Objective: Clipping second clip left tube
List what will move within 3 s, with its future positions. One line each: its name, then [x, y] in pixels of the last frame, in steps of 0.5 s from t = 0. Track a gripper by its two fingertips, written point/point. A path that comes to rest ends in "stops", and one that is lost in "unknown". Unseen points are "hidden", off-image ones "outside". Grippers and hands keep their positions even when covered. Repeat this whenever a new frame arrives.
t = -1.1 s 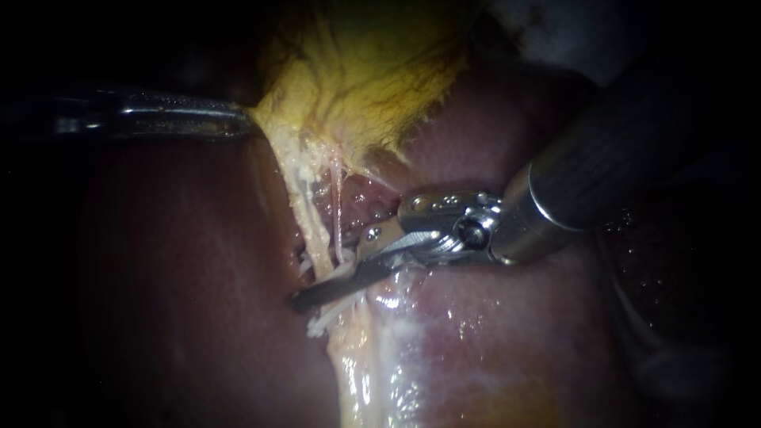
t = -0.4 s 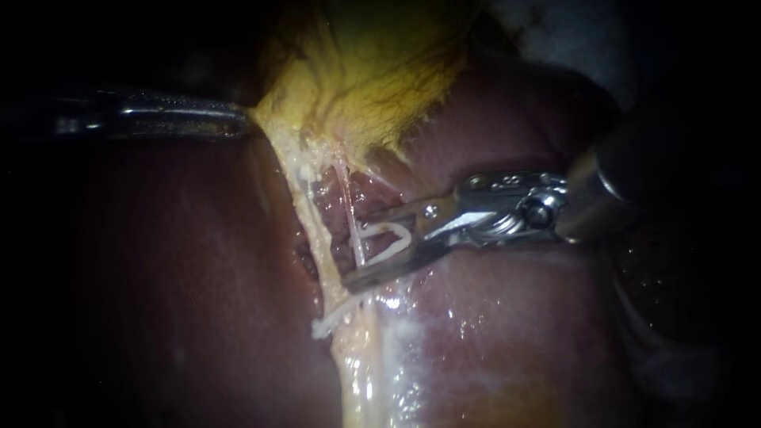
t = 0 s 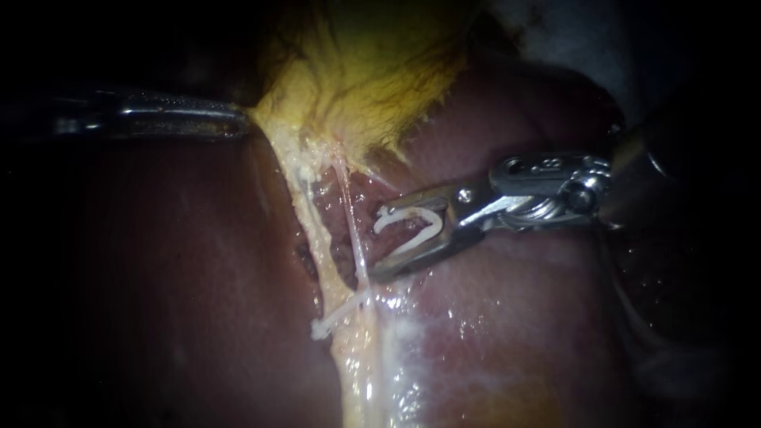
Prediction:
white surgical clip: [407, 235] [391, 257] [378, 280] [368, 279] [353, 267] [331, 294] [327, 310]
right gripper: [379, 212]/[371, 276] [357, 234]/[366, 304] [343, 260]/[361, 329] [334, 263]/[349, 326] [319, 254]/[329, 311] [296, 279]/[313, 341] [290, 298]/[310, 358]

